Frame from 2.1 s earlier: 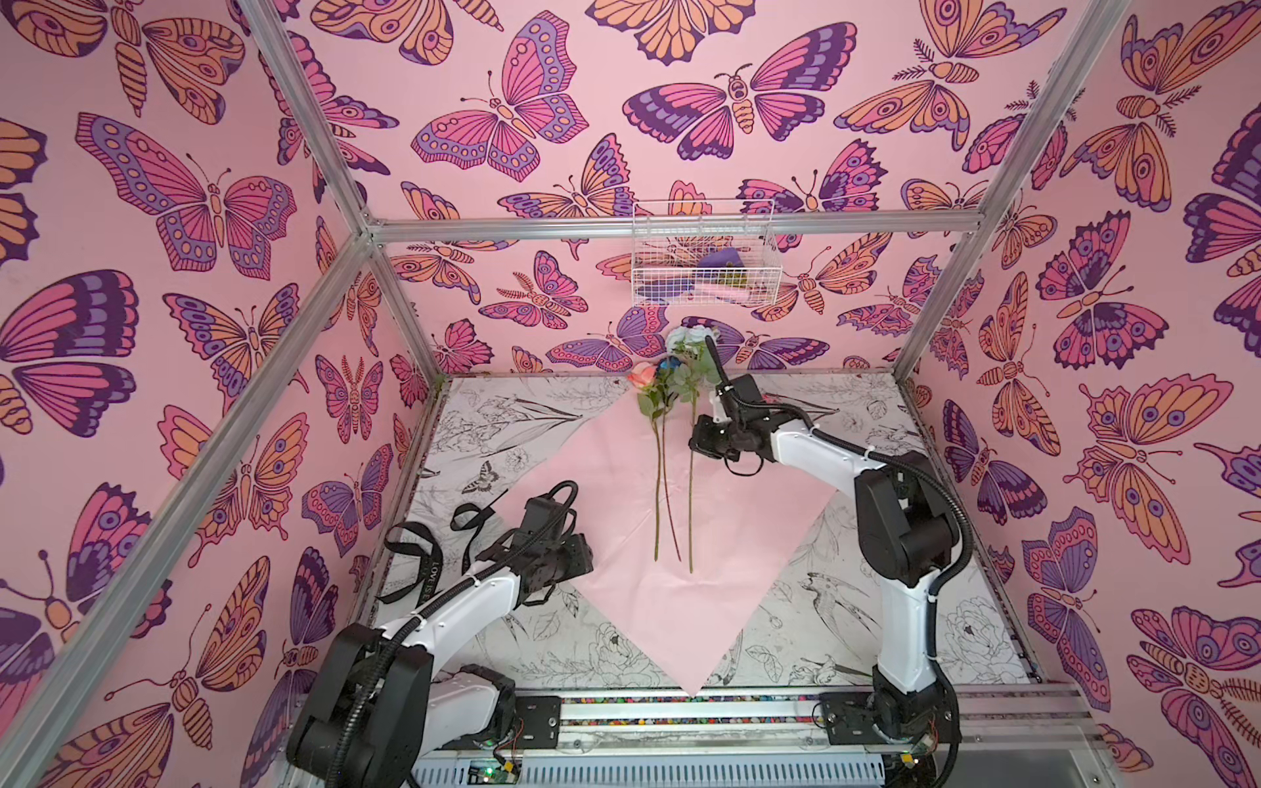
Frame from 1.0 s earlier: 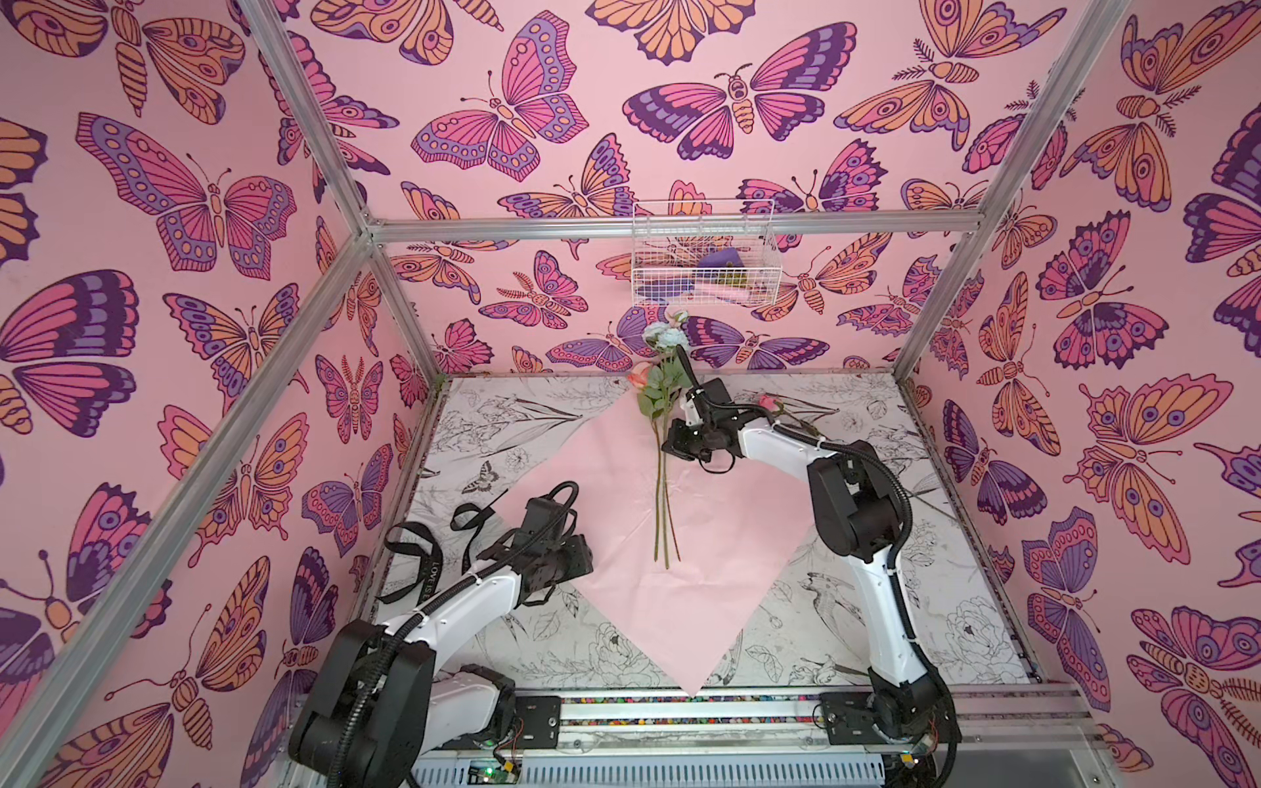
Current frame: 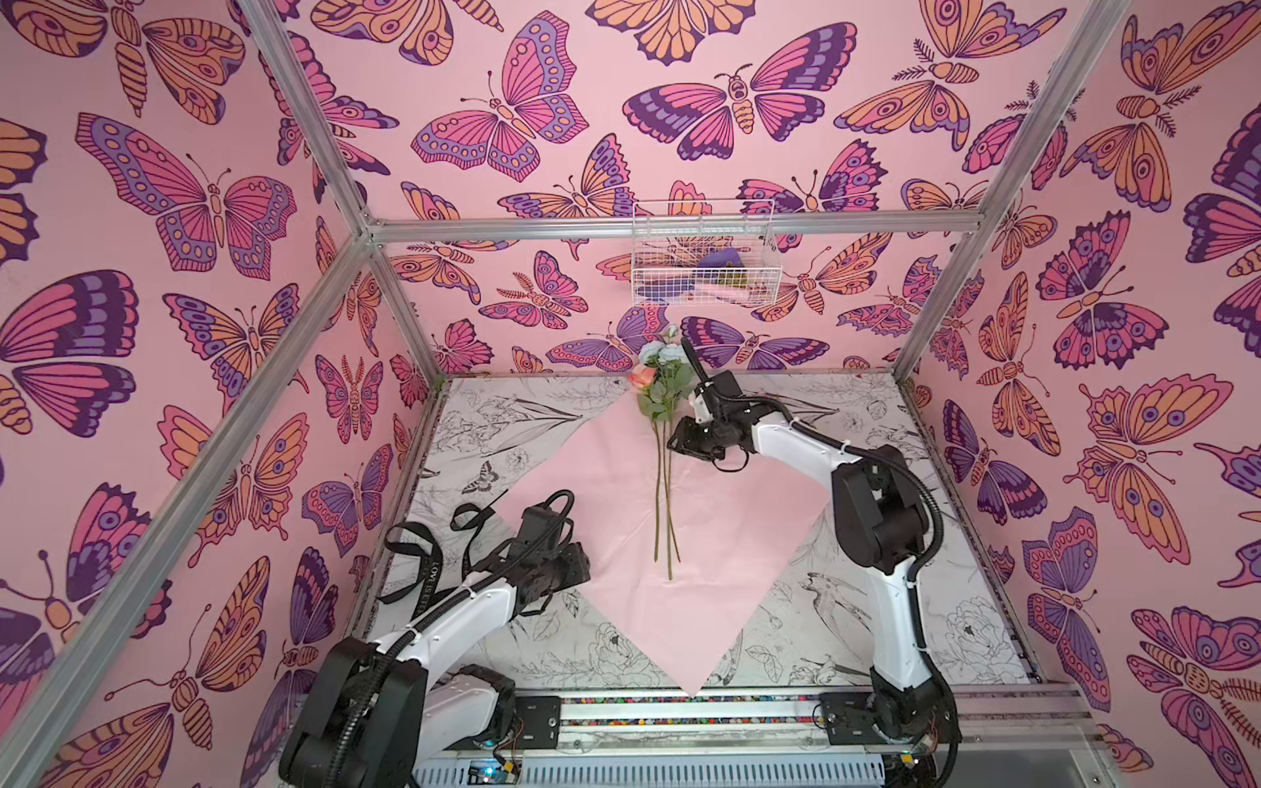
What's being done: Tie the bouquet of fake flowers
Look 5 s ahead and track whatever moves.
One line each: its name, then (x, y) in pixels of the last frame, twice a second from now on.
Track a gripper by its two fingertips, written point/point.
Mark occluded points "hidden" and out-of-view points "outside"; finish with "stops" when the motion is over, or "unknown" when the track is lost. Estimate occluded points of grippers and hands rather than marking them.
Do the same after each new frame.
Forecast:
pink fake rose: (832, 441) (832, 441) (832, 441) (832, 441) (832, 444) (830, 453) (803, 451) (776, 449) (736, 447) (700, 445) (695, 445)
robot's right gripper: (668, 444)/(683, 448) (788, 430)/(813, 435) (829, 459)/(857, 456) (822, 438)/(849, 434) (815, 443)/(836, 440) (829, 443)/(830, 443) (853, 428)/(854, 428) (788, 430)/(789, 430) (719, 430)/(720, 431) (696, 431)/(697, 431) (685, 431)/(687, 433)

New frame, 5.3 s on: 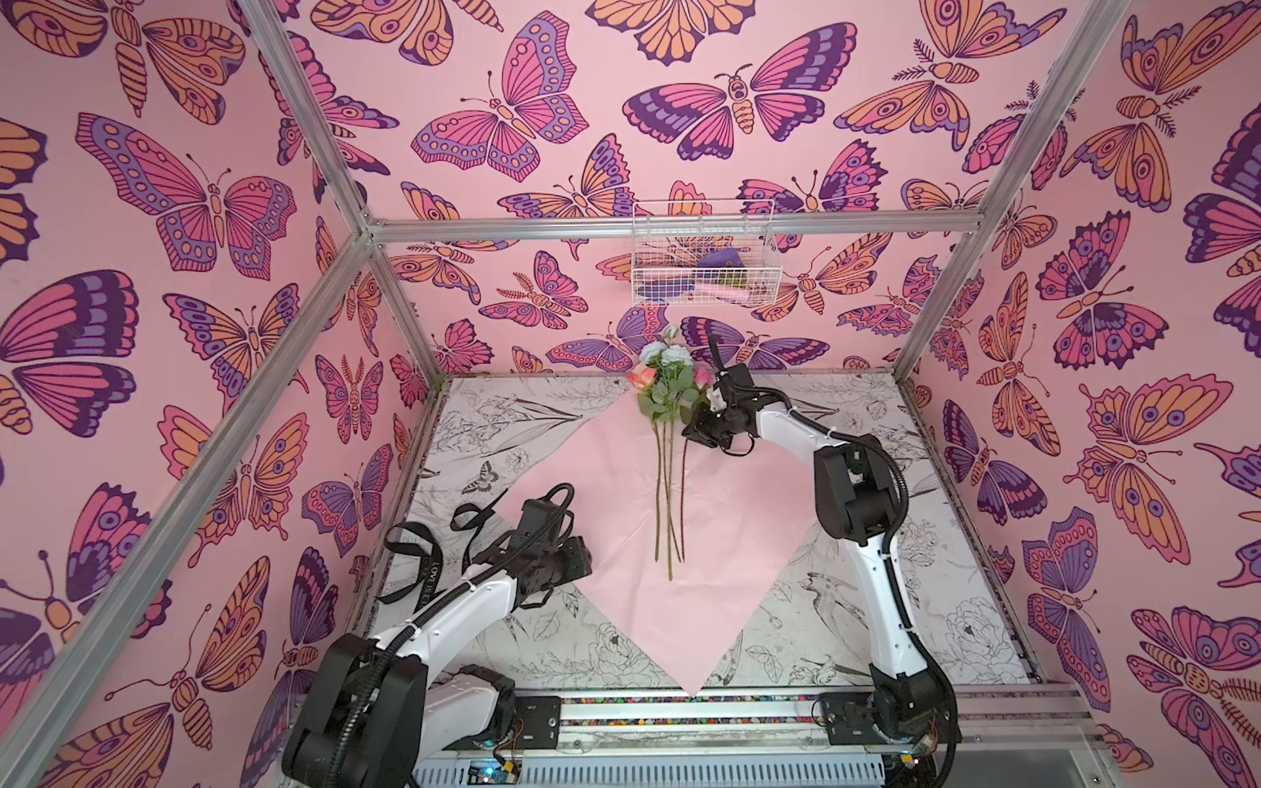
robot's left gripper: (565, 566)/(590, 557) (556, 571)/(591, 556) (557, 600)/(596, 574) (581, 616)/(610, 589) (606, 615)/(632, 589) (615, 605)/(637, 584) (624, 590)/(635, 579) (625, 586)/(631, 580) stops
robot's right gripper: (682, 432)/(687, 435) (688, 444)/(698, 450) (700, 499)/(722, 502) (720, 575)/(745, 579) (734, 609)/(760, 619) (740, 629)/(763, 642) (728, 611)/(751, 618) (718, 603)/(742, 593) (707, 614)/(727, 592) (713, 610)/(732, 585) (715, 598)/(737, 574)

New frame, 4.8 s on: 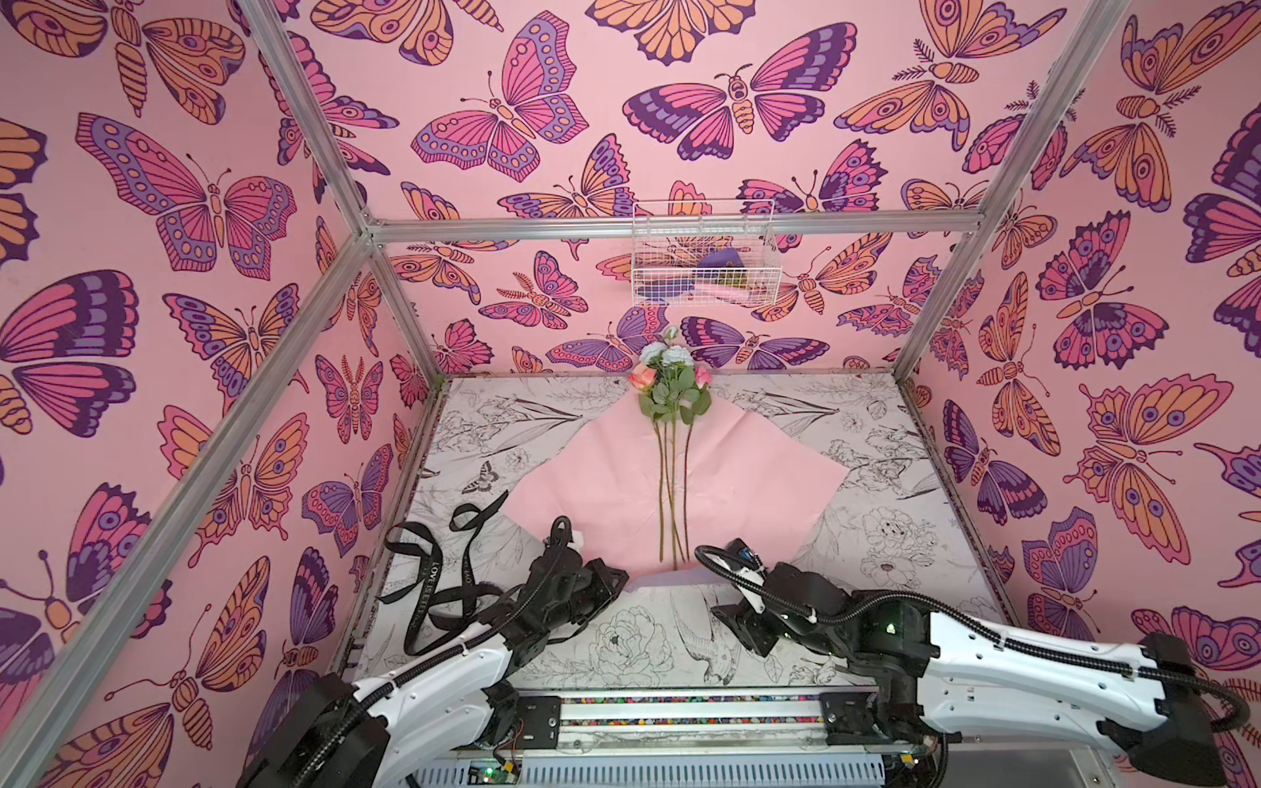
robot's left gripper: (624, 577)/(626, 575) (621, 578)/(624, 576) (621, 577)/(623, 575) (621, 577)/(623, 574) (614, 578)/(624, 568) (596, 580)/(611, 568) (600, 577)/(616, 566) (617, 570)/(633, 561) (628, 563)/(642, 555) (618, 572)/(630, 563) (618, 572)/(627, 564)
robot's right gripper: (713, 611)/(732, 587) (709, 602)/(730, 574) (709, 607)/(728, 578) (702, 615)/(717, 589) (696, 566)/(696, 565) (695, 528)/(696, 527) (693, 514)/(694, 514) (692, 506)/(692, 505) (691, 509)/(692, 508) (686, 512)/(686, 512) (688, 520)/(701, 511)

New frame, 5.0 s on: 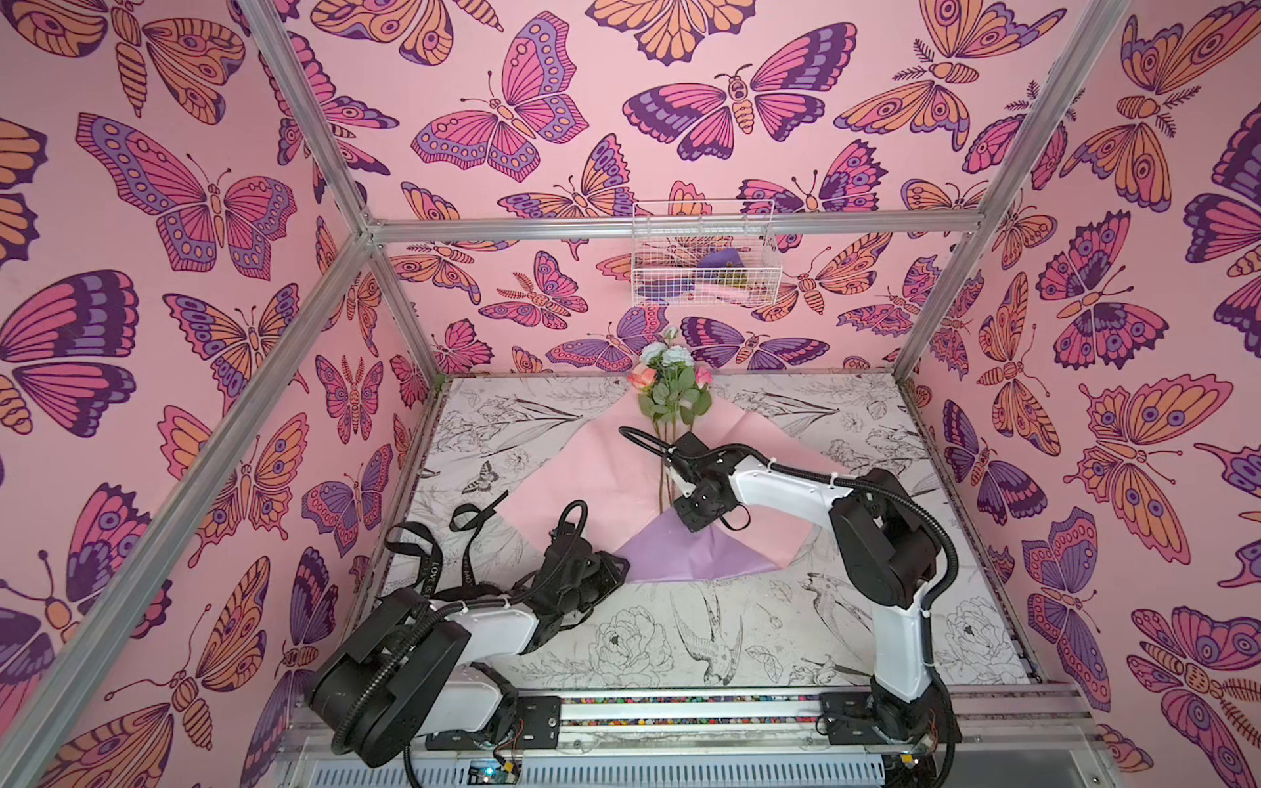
robot's left gripper: (618, 572)/(627, 564) (618, 572)/(625, 565) (618, 572)/(625, 565) (617, 573)/(624, 566) (613, 574)/(620, 567) (606, 578)/(613, 571) (622, 560)/(633, 553) (640, 577)/(653, 572) stops
robot's right gripper: (688, 520)/(701, 511) (704, 518)/(720, 514) (649, 577)/(657, 577) (651, 575)/(656, 576) (667, 578)/(671, 579) (700, 575)/(705, 577) (701, 577)/(705, 578) (700, 577)/(704, 579) (709, 577)/(714, 579) (733, 578)/(738, 581) (759, 568)/(764, 571)

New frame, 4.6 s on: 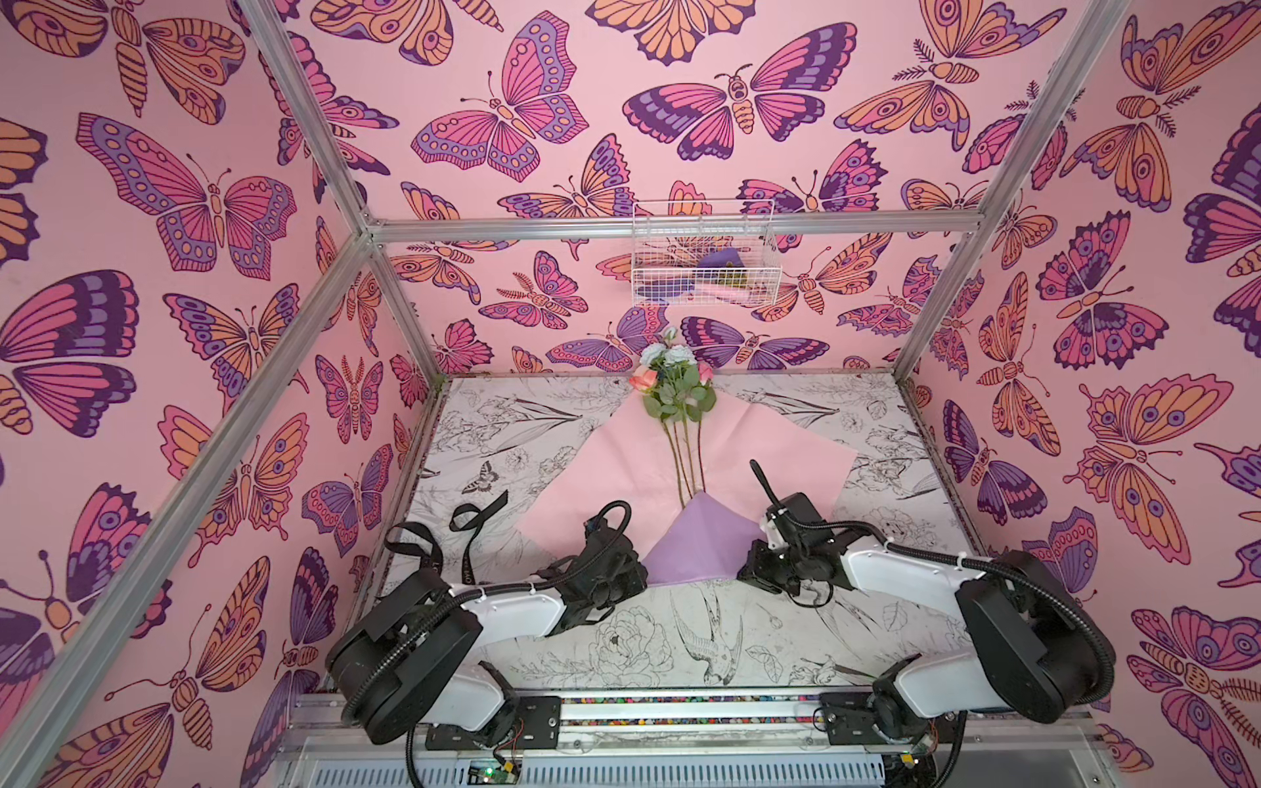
robot's left gripper: (637, 576)/(645, 572) (636, 576)/(643, 572) (632, 577)/(640, 573) (632, 577)/(640, 573) (632, 578)/(639, 574) (619, 578)/(630, 572) (574, 590)/(608, 559) (589, 606)/(624, 573) (599, 580)/(627, 549) (596, 544)/(627, 526) (650, 488)/(650, 487)
robot's right gripper: (738, 577)/(743, 579) (765, 569)/(769, 571) (784, 570)/(786, 572) (761, 565)/(764, 567) (773, 564)/(775, 566) (791, 560)/(793, 561) (791, 555)/(795, 557) (789, 553)/(793, 556) (787, 554)/(790, 557) (771, 546)/(775, 548) (742, 539)/(744, 540)

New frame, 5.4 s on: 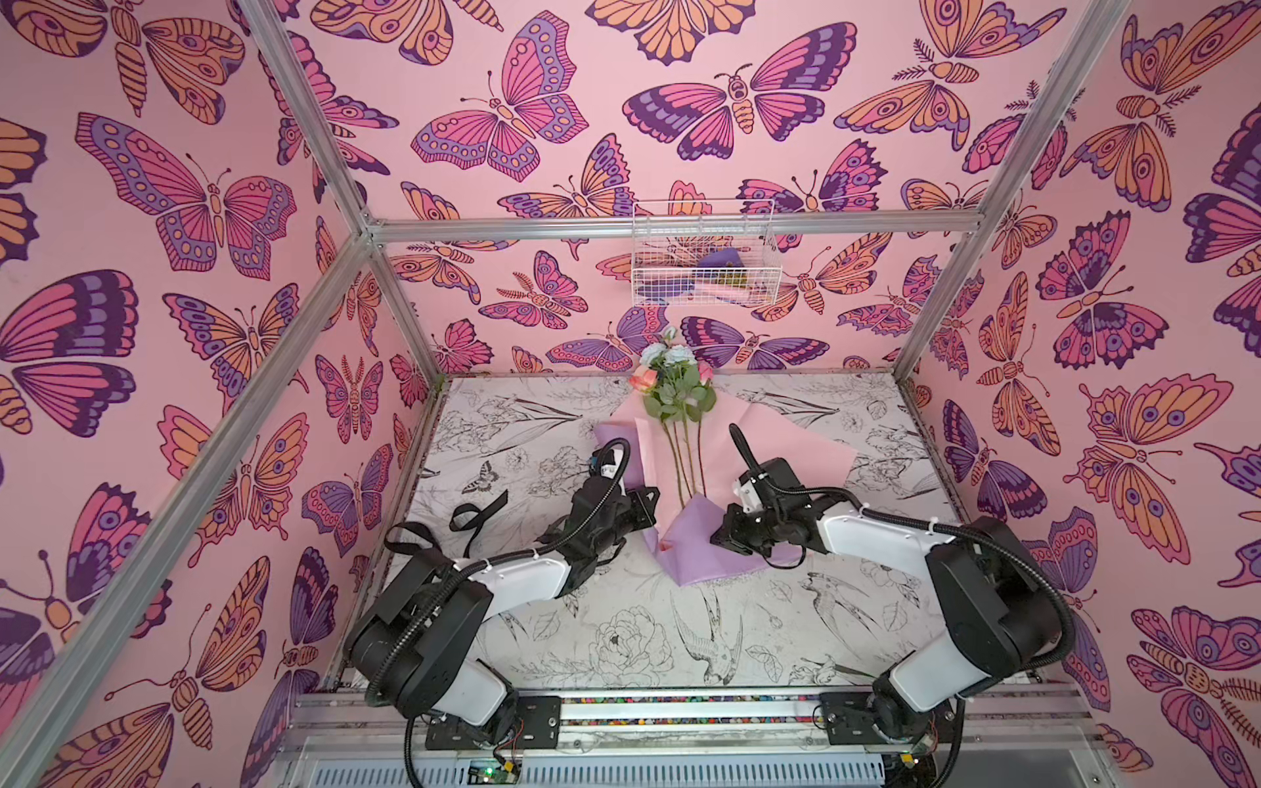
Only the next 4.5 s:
robot's left gripper: (658, 491)/(658, 491) (673, 475)/(673, 474) (697, 473)/(698, 472) (702, 480)/(703, 480) (722, 486)/(723, 486) (721, 500)/(734, 496) (721, 499)/(735, 496) (694, 483)/(707, 480) (671, 528)/(681, 526) (656, 489)/(665, 485)
robot's right gripper: (710, 540)/(712, 541) (685, 554)/(686, 554) (684, 553)/(685, 554) (707, 533)/(709, 534) (726, 541)/(733, 543) (721, 541)/(736, 546) stops

